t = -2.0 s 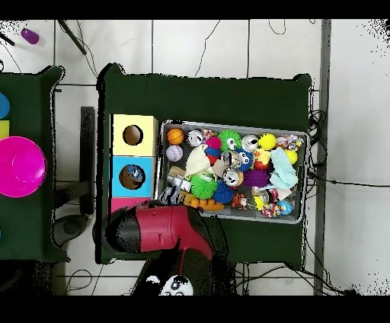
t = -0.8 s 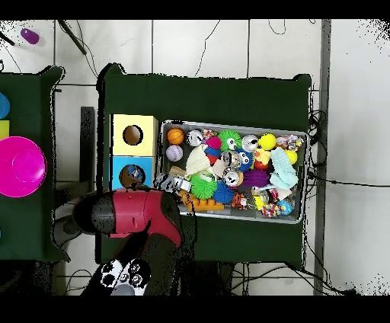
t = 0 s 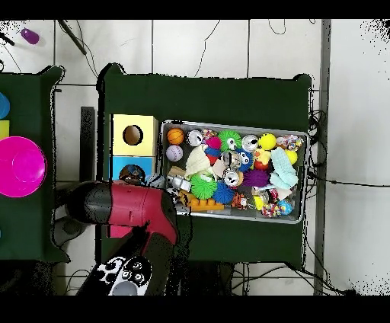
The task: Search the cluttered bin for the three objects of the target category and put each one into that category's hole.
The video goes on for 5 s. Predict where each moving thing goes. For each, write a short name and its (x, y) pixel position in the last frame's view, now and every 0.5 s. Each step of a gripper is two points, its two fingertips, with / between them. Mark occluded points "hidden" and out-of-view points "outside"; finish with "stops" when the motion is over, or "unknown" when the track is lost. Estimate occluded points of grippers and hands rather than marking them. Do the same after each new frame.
blue and silver wrapped candy bundle: (156, 182) (150, 183) (143, 183) (138, 185) (140, 183) (136, 175) (135, 173) (134, 173) (134, 172) (133, 171) (137, 157)
gripper: (153, 189)/(153, 189) (148, 189)/(148, 189) (140, 189)/(140, 189) (138, 191)/(138, 191) (137, 188)/(137, 188) (134, 181)/(134, 181) (132, 179)/(132, 179) (133, 174)/(138, 185) (133, 172)/(138, 183) (132, 173)/(138, 184) (131, 179)/(131, 181)

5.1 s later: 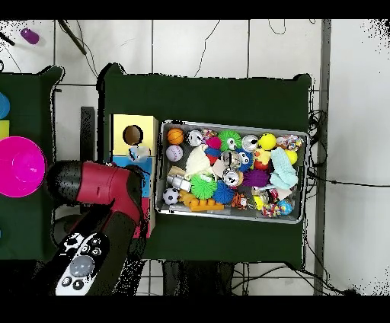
blue and silver wrapped candy bundle: (138, 153) (136, 151) (136, 151) (136, 151) (136, 151) (136, 151) (136, 151) (136, 151) hidden hidden (155, 153)
gripper: (130, 180)/(130, 180) (128, 180)/(128, 180) (128, 180)/(128, 180) (126, 174)/(131, 186) (125, 177)/(131, 188) (120, 186)/(125, 198) (110, 184)/(115, 195) (108, 169)/(114, 181) (123, 163)/(129, 174) (134, 162)/(140, 172) (135, 162)/(140, 172)

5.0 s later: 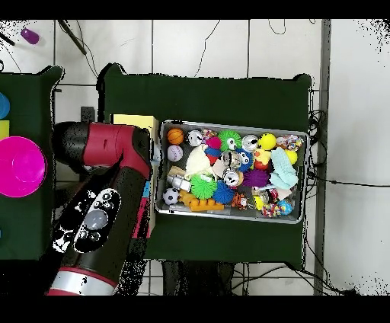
blue and silver wrapped candy bundle: (155, 153) (188, 154) (188, 154) (188, 154) hidden (188, 154) stops
gripper: (135, 162)/(140, 172) (134, 162)/(140, 172) (134, 161)/(140, 172) (144, 158)/(150, 169) (184, 140)/(192, 150) (189, 152)/(199, 160) (178, 162)/(188, 169) (180, 166)/(190, 172) (182, 169)/(192, 175) (180, 167)/(190, 172) (183, 161)/(193, 166)

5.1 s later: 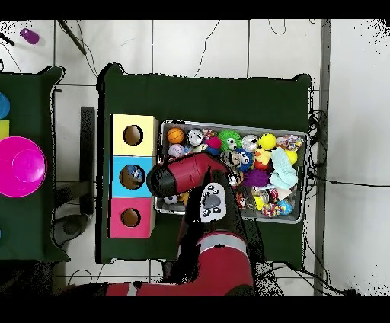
gripper: (185, 161)/(195, 166) (190, 161)/(199, 165) (192, 159)/(192, 159) (189, 158)/(189, 158) (190, 157)/(190, 157) (197, 150)/(197, 150) (188, 142)/(188, 142) (180, 143)/(180, 143) (168, 158)/(168, 158) (160, 168)/(160, 168) (146, 175)/(146, 175)

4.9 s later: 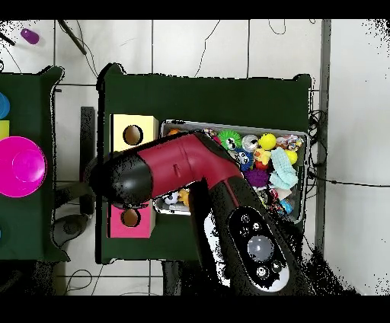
gripper: (150, 174)/(150, 174) (134, 180)/(134, 180) (129, 183)/(129, 183) (135, 178)/(135, 178) (140, 180)/(140, 180) (144, 185)/(144, 185) (143, 184)/(143, 184) (142, 179)/(142, 179) (144, 179)/(144, 179) (145, 181)/(145, 181) (140, 178)/(140, 178)

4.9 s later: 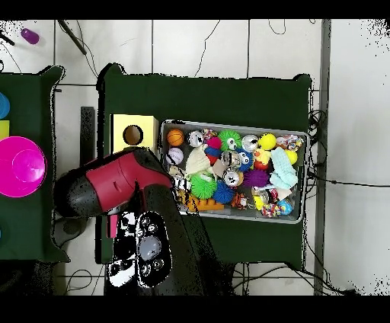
gripper: (141, 178)/(141, 178) (140, 181)/(141, 181) (137, 182)/(149, 184) (140, 179)/(153, 181) (158, 170)/(171, 173) (196, 159)/(208, 164) (207, 166)/(219, 169) (211, 178)/(223, 180) (221, 186)/(233, 186) (216, 187)/(228, 185) (212, 189)/(223, 185)

